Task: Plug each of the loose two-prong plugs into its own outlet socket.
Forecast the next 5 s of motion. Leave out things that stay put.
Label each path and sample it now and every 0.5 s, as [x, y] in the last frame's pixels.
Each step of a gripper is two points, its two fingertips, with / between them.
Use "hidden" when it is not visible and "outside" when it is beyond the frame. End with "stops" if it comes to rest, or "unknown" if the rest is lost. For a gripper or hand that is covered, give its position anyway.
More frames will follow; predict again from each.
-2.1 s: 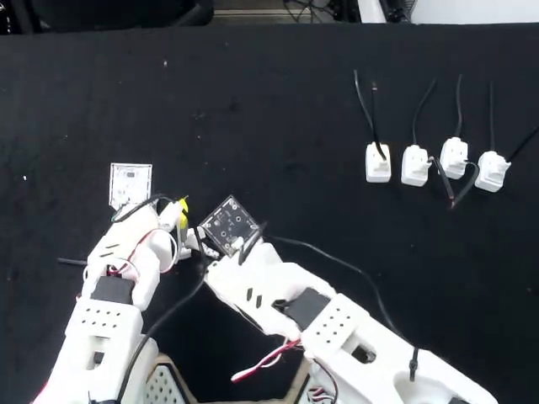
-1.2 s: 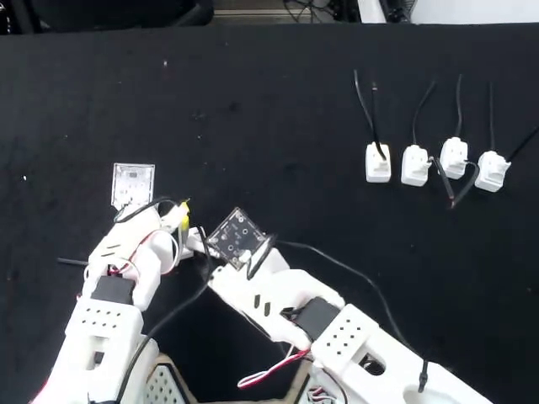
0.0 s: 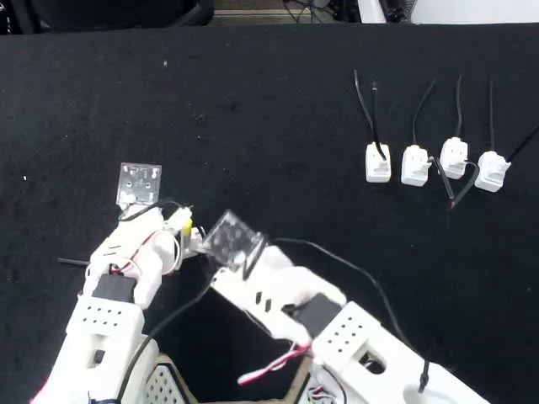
white two-prong plug with black cord: [202, 247] [221, 235] [240, 246] [222, 247] [210, 242] [191, 249] [193, 249] stops
left gripper: [189, 222]/[181, 244] [157, 210]/[155, 237] [151, 208]/[149, 237] [150, 204]/[149, 237] [160, 202]/[157, 238] [170, 203]/[166, 239] [174, 203]/[170, 240] [176, 201]/[171, 241] [180, 199]/[173, 242] stops
right gripper: [199, 253]/[205, 242] [217, 240]/[226, 230] [235, 250]/[245, 241] [218, 252]/[227, 242] [206, 248]/[214, 237] [187, 255]/[195, 244] [190, 255]/[197, 244] stops

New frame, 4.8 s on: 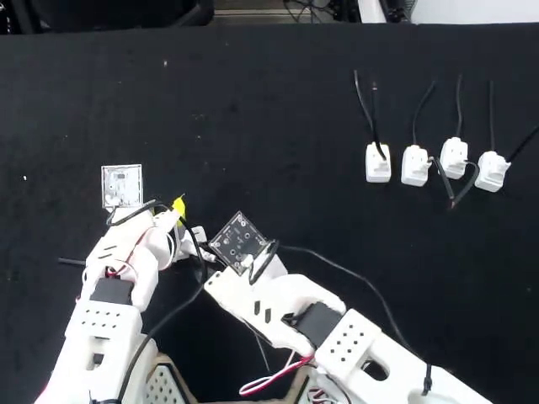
white outlet socket with black cord: [185, 242] [185, 242] [185, 242] [185, 242] [185, 242] [186, 244] [189, 250] [192, 253] [199, 247] [213, 241] [216, 240]
white two-prong plug with black cord: [197, 251] [197, 251] [205, 253] [213, 246] [223, 235] [230, 234] [237, 229] [244, 225] stops
left gripper: [180, 199]/[173, 242] [181, 202]/[174, 242] [169, 195]/[165, 237] [156, 192]/[154, 236] [147, 202]/[143, 238] [155, 213]/[149, 238] [178, 216]/[171, 242] [178, 223]/[171, 249] [180, 234]/[172, 257] [189, 234]/[180, 256] [139, 242]/[132, 266]
right gripper: [194, 257]/[200, 246] [194, 257]/[200, 246] [201, 259]/[208, 247] [209, 252]/[216, 240] [218, 240]/[226, 229] [225, 238]/[234, 228] [232, 233]/[242, 223] [239, 229]/[248, 219] [239, 229]/[248, 219] [239, 229]/[248, 219] [243, 229]/[253, 219]

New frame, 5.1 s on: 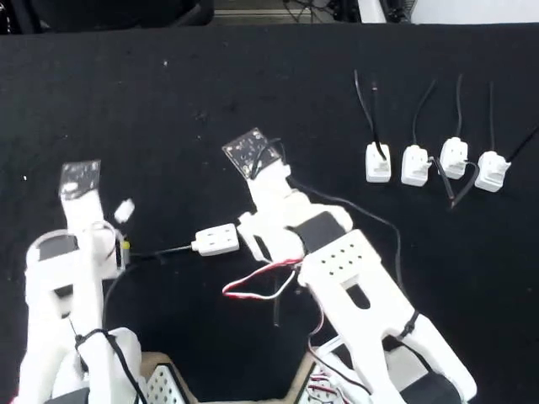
white outlet socket with black cord: [216, 240] [216, 240] [216, 240] [216, 240] [216, 240] [216, 241] [217, 242] [219, 243] [221, 245] [231, 233] [241, 237]
white two-prong plug with black cord: [249, 225] [250, 226] [236, 230] [222, 233] [213, 235] [224, 234] [227, 235] [229, 237] [231, 237] [244, 227] [249, 236]
right gripper: [244, 229]/[254, 220] [245, 231]/[255, 221] [232, 235]/[240, 224] [219, 238]/[225, 227] [211, 241]/[215, 229] [223, 240]/[227, 228] [226, 241]/[229, 229] [228, 242]/[232, 231] [230, 243]/[233, 231] [245, 233]/[245, 221] [252, 240]/[247, 230]

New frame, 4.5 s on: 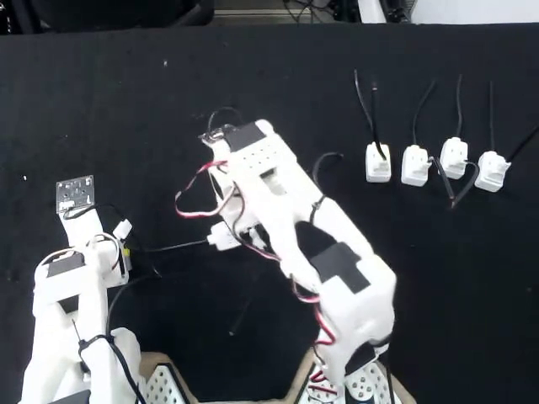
white outlet socket with black cord: [231, 233] [241, 237] [251, 241] [265, 239] [293, 212] [315, 187] [327, 166] [329, 158] [335, 157] [345, 158] [353, 159]
white two-prong plug with black cord: [244, 227] [249, 236] [254, 244] [262, 247] [282, 228] [300, 207] [312, 183] [314, 175] [320, 176] [332, 178] [341, 179]
right gripper: [245, 233]/[245, 221] [252, 240]/[247, 230] [258, 246]/[250, 239] [268, 248]/[256, 243] [289, 229]/[278, 222] [306, 209]/[297, 201] [318, 187]/[312, 176] [322, 175]/[316, 163] [333, 162]/[326, 146] [341, 173]/[334, 160] [347, 181]/[339, 171]

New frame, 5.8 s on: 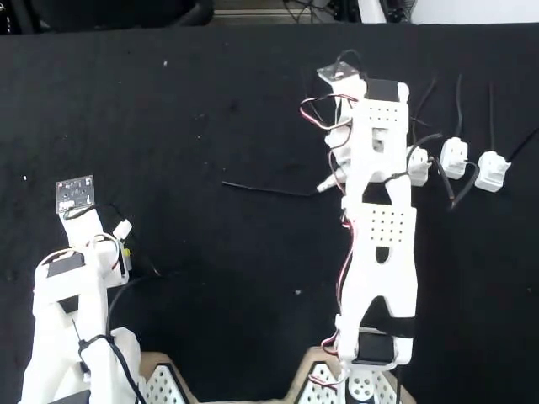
white outlet socket with black cord: [344, 161] [305, 174] [299, 185] [310, 176] [321, 143] [332, 142] [338, 151] stops
white two-prong plug with black cord: [333, 180] [295, 194] [287, 207] [296, 197] [306, 164] [318, 161] [324, 168] stops
white two-prong plug with black cord: [381, 167] [374, 167] hidden hidden [346, 173] [350, 174] stops
left gripper: [127, 252]/[123, 276] [127, 252]/[123, 276] [127, 252]/[123, 276] [127, 252]/[123, 276] [127, 252]/[123, 276] [127, 252]/[123, 276] [127, 252]/[123, 276] [124, 253]/[121, 278] [118, 255]/[119, 281] [122, 255]/[123, 283] [130, 255]/[129, 287]
right gripper: [339, 183]/[331, 173] [302, 197]/[295, 187] [294, 210]/[286, 199] [302, 200]/[295, 190] [312, 168]/[306, 157] [324, 165]/[319, 153] [338, 149]/[329, 135] [357, 156]/[352, 143] [382, 195]/[388, 183] [370, 231]/[380, 221] [339, 259]/[350, 251]

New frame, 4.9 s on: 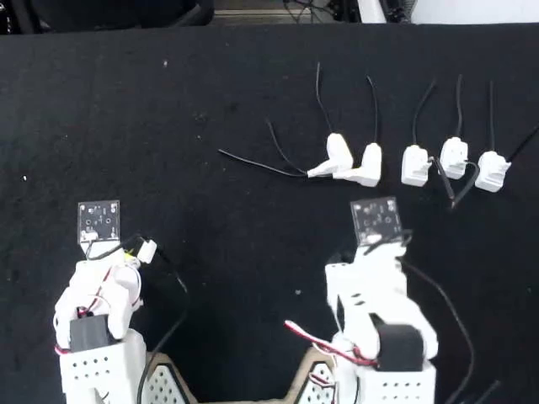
left gripper: [129, 253]/[129, 285] [133, 263]/[131, 292] [137, 269]/[134, 297] [142, 269]/[138, 297] [147, 269]/[142, 298] stops

